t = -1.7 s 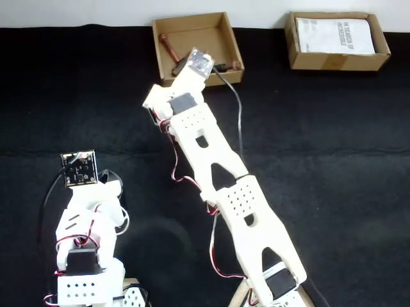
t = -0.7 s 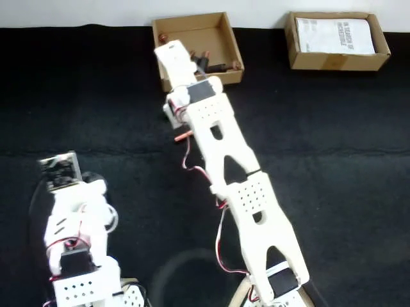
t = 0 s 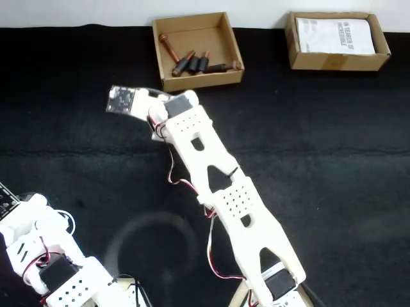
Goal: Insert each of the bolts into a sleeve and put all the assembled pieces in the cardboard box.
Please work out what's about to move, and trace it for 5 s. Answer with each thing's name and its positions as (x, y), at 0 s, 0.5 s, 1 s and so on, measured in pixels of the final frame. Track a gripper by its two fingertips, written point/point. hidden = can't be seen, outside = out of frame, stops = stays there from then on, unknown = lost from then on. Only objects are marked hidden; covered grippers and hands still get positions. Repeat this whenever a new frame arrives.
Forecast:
black sleeve: hidden hidden hidden hidden hidden hidden hidden (286, 45) (309, 153) (316, 175) (323, 197)
left gripper: (27, 195)/(32, 194) (26, 197)/(31, 196) (24, 200)/(29, 198) (27, 205)/(32, 203) (30, 204)/(35, 202) (39, 203)/(44, 201) (53, 208)/(59, 206) (72, 219)/(78, 218) (87, 217)/(96, 218) (115, 180)/(126, 190) (143, 142)/(157, 161)
right gripper: (180, 134)/(186, 120) (183, 131)/(187, 116) (186, 128)/(187, 112) (190, 127)/(188, 113) (189, 123)/(188, 114) (189, 101)/(192, 92) (215, 64)/(227, 56) (270, 40)/(295, 35) (293, 145)/(317, 139) (302, 166)/(324, 164) (311, 188)/(331, 188)

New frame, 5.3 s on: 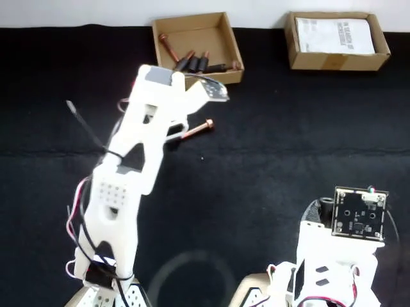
copper bolt: (194, 130) (194, 130) (194, 130) hidden hidden (159, 52) (151, 93) (146, 129) (181, 100) (233, 93) (250, 94)
black sleeve: (327, 210) (324, 208) (324, 207) (325, 205) (320, 193) (306, 164) (277, 150) (250, 140) (249, 133) stops
left gripper: (160, 120)/(175, 144) (177, 118)/(189, 141) (189, 115)/(200, 134) (196, 120)/(203, 131) (188, 102)/(194, 109) (158, 50)/(169, 55) (145, 75)/(158, 80) (140, 107)/(154, 111) (170, 81)/(186, 84) (223, 76)/(239, 81) (242, 75)/(258, 81)
right gripper: (316, 201)/(336, 202) (316, 198)/(334, 199) (316, 197)/(334, 198) (317, 195)/(334, 196) (311, 182)/(328, 184) (295, 153)/(311, 156) (266, 141)/(283, 142) (241, 134)/(257, 132) (240, 127)/(257, 125) stops

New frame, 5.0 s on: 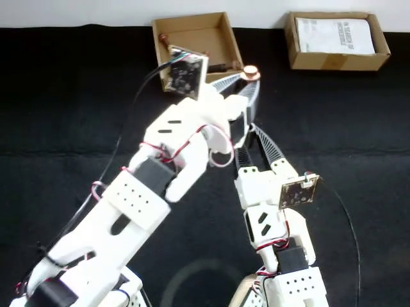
copper bolt: (250, 94) (254, 94) (253, 97) (252, 100) (250, 112) (249, 131) (246, 142) (249, 130) (244, 67) hidden hidden
black sleeve: (249, 133) (249, 134) (249, 135) (249, 135) (249, 136) (249, 136) (246, 144) (249, 133) (244, 69) hidden hidden
left gripper: (242, 75)/(258, 81) (247, 75)/(261, 81) (245, 78)/(260, 84) (244, 81)/(259, 88) (243, 96)/(258, 102) (242, 118)/(258, 124) (202, 155)/(241, 173) (126, 176)/(164, 186) (98, 149)/(102, 150) (108, 132)/(111, 133) (112, 148)/(116, 149)
right gripper: (240, 127)/(256, 126) (240, 129)/(256, 127) (240, 129)/(257, 127) (240, 130)/(257, 128) (240, 130)/(257, 129) (240, 130)/(258, 129) (237, 137)/(254, 135) (238, 126)/(256, 122) (232, 63)/(252, 59) (191, 25)/(207, 20) (180, 39)/(193, 32)

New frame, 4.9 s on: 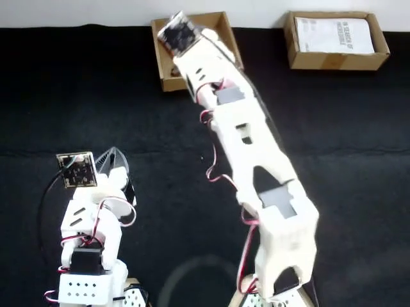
black sleeve: hidden (184, 59) (183, 65) (182, 69) stops
left gripper: (112, 148)/(116, 148) (113, 151)/(117, 152) (113, 155)/(117, 155) (115, 159)/(119, 159) (129, 171)/(133, 172) (117, 182)/(122, 183) (114, 197)/(119, 198) (111, 213)/(116, 214) (111, 218)/(116, 218) stops
right gripper: (181, 35)/(193, 28) (179, 54)/(190, 47) (185, 32)/(209, 21) (193, 16)/(229, 0) (206, 98)/(218, 93) (250, 161)/(256, 160) (255, 187)/(261, 186) (260, 213)/(266, 212) (261, 218)/(266, 217) stops

